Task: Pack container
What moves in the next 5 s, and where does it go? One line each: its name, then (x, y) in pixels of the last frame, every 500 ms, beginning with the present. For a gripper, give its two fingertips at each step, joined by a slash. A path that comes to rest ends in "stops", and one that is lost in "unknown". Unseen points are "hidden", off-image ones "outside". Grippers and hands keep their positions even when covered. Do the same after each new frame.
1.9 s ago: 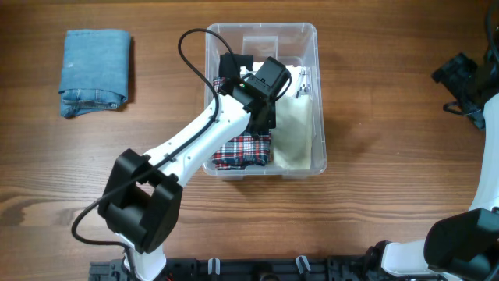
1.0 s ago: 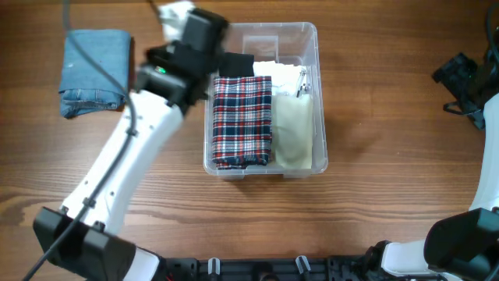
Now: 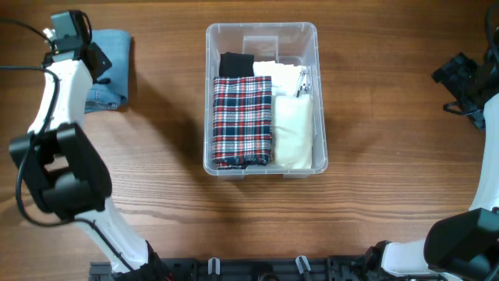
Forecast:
folded blue jeans: (95, 72) (98, 78) (101, 85) (103, 90) (103, 90) (103, 90) (103, 90) (103, 90) (103, 90) (103, 89) (105, 84)
robot's left gripper: (86, 69)/(86, 69) (93, 93)/(93, 93) (112, 107)/(112, 107) (73, 90)/(96, 69) (52, 118)/(68, 89) (66, 124)/(80, 96) (65, 121)/(79, 95) (78, 116)/(87, 91) (82, 109)/(86, 85) (85, 107)/(87, 95) (89, 104)/(89, 103)

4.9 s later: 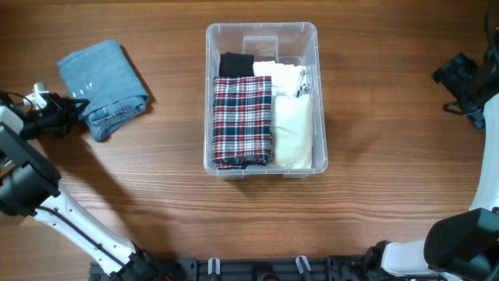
folded blue jeans: (104, 89) (112, 64) (121, 39) (217, 53) (277, 66) (285, 71) (282, 75) (278, 78) (275, 81) stops
robot's left gripper: (88, 104)/(89, 103) (73, 80)/(73, 79) (92, 23)/(92, 22) (225, 45)/(226, 45) (285, 58)/(286, 57) (280, 63)/(282, 63) (268, 68)/(288, 56) (256, 49)/(278, 39) (259, 28)/(268, 26) (260, 85)/(260, 85) (254, 97)/(254, 97)

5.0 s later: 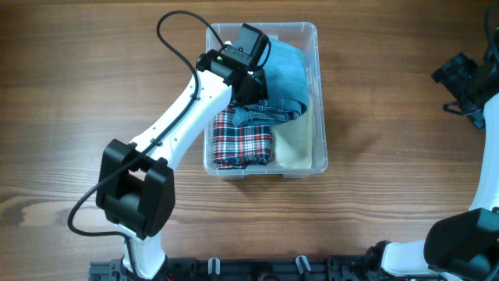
robot's left gripper: (254, 97)/(254, 97) (263, 90)/(263, 90) (262, 109)/(262, 109) (262, 111)/(262, 111) (275, 63)/(275, 63) (282, 88)/(282, 88) (283, 93)/(283, 93) (271, 97)/(271, 97) (273, 107)/(273, 107) (257, 97)/(281, 100) (225, 107)/(271, 112)

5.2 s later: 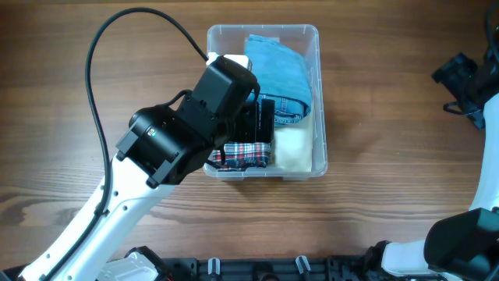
robot's left gripper: (224, 108)/(269, 114) (229, 102)/(272, 114) (178, 123)/(216, 129) (144, 138)/(182, 142) (136, 141)/(176, 146) (147, 147)/(185, 152) stops
robot's right gripper: (444, 77)/(477, 110) (444, 77)/(477, 110) (444, 77)/(477, 110) (444, 77)/(477, 110) (444, 77)/(477, 110) (444, 77)/(477, 110) (444, 77)/(477, 110) (444, 77)/(477, 110) (460, 64)/(497, 101) (485, 95)/outside (440, 126)/(483, 153)

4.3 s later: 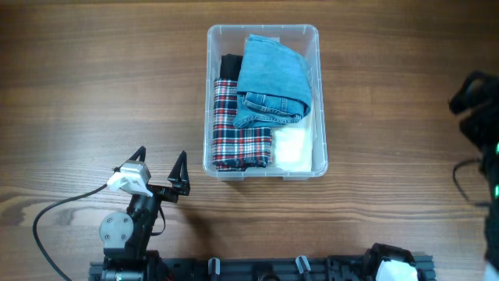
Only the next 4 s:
robot's right gripper: (476, 75)/outside (487, 122)/outside (400, 127)/(443, 138) (370, 136)/(413, 136) (357, 140)/(397, 139) (349, 145)/(391, 141) stops

